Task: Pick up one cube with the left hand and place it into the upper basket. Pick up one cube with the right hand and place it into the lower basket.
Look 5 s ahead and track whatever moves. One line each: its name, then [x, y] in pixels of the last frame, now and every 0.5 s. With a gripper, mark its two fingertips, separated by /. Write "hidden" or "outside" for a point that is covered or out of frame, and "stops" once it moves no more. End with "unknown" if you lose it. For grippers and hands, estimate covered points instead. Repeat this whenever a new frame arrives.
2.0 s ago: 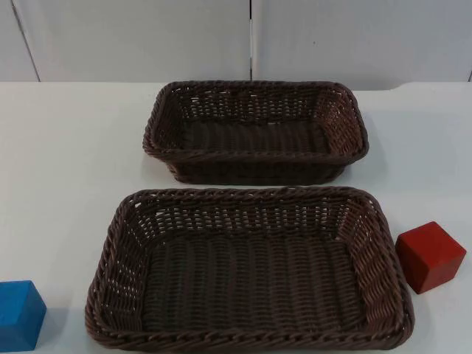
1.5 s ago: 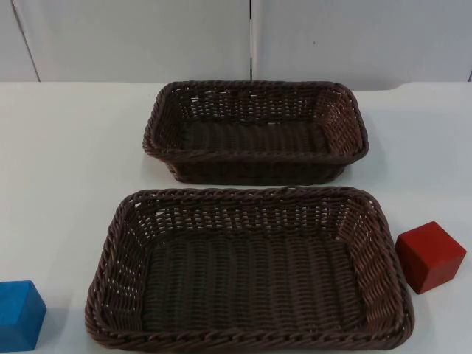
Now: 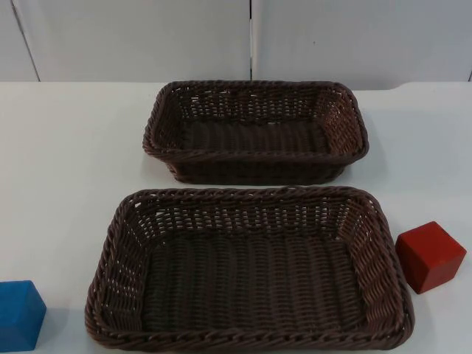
blue cube: [16, 316] [16, 316] [16, 316] [16, 316] [15, 317] [11, 317] [5, 289] [2, 225] hidden hidden [13, 167]
left gripper: outside [10, 281]/[0, 276] [32, 295]/[0, 289] [45, 310]/[0, 303] [42, 313]/[0, 305] [27, 311]/[0, 302] [19, 310]/[0, 300] outside outside outside [16, 162]/[4, 157]

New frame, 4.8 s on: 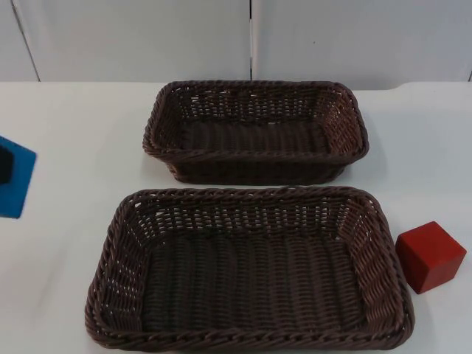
blue cube: [7, 176] [21, 154] [32, 96] [91, 63] [153, 49] [174, 77] [196, 105] [216, 128] [221, 129] stops
left gripper: [7, 171]/[0, 166] [29, 150]/[9, 143] [43, 88]/[17, 94] [108, 54]/[76, 62] [173, 41]/[137, 46] [193, 70]/[160, 71] [212, 100]/[182, 97] [229, 124]/[198, 118] [242, 84]/[192, 85] [252, 24]/[192, 32] outside

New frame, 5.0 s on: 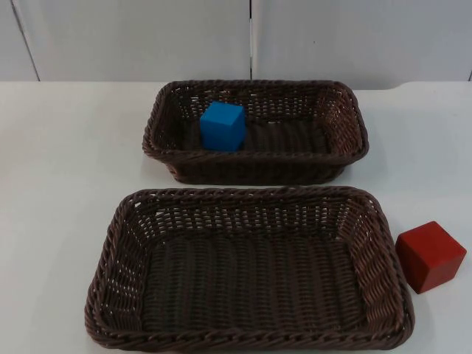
left gripper: outside outside outside [96, 3]/[81, 0] [52, 22]/[38, 15] [54, 23]/[40, 15] [35, 33]/[21, 27] [31, 34]/[17, 28] [27, 35]/[13, 29] stops

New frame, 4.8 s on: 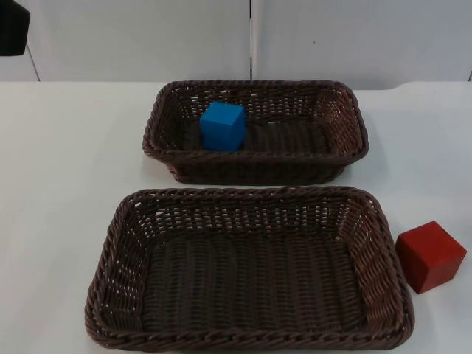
red cube: [430, 256] [430, 256] [430, 256] [431, 257] [435, 262] [446, 207] [463, 124] [453, 111] [431, 116] [310, 144] [245, 217]
right gripper: outside outside outside [403, 260]/[444, 256] [406, 268]/[447, 259] [425, 210]/[457, 200] [457, 122]/[471, 119] [445, 109]/[461, 106] [411, 117]/[444, 112] [283, 145]/[322, 138] [214, 220]/[260, 211]

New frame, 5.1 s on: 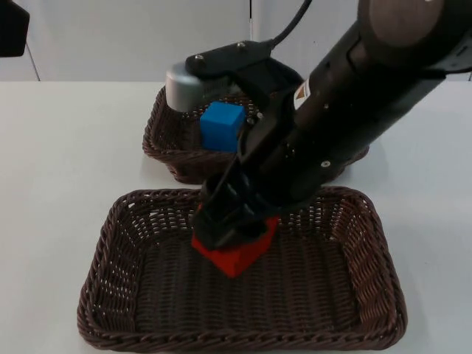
red cube: [236, 233] [238, 252] [240, 272] [243, 283] stops
left gripper: [25, 37]/[11, 31] [25, 37]/[11, 31] [25, 37]/[11, 31] [25, 37]/[11, 31] [20, 34]/[9, 28] [12, 29]/[5, 24] [5, 24]/[1, 20] outside outside outside outside
right gripper: [205, 237]/[251, 228] [209, 263]/[252, 252] [213, 289]/[253, 276] [212, 297]/[249, 290] [209, 250]/[244, 248] [206, 180]/[242, 177] [204, 109]/[240, 106] [245, 79]/[281, 78] [324, 75]/[357, 78] [412, 75]/[439, 77] outside

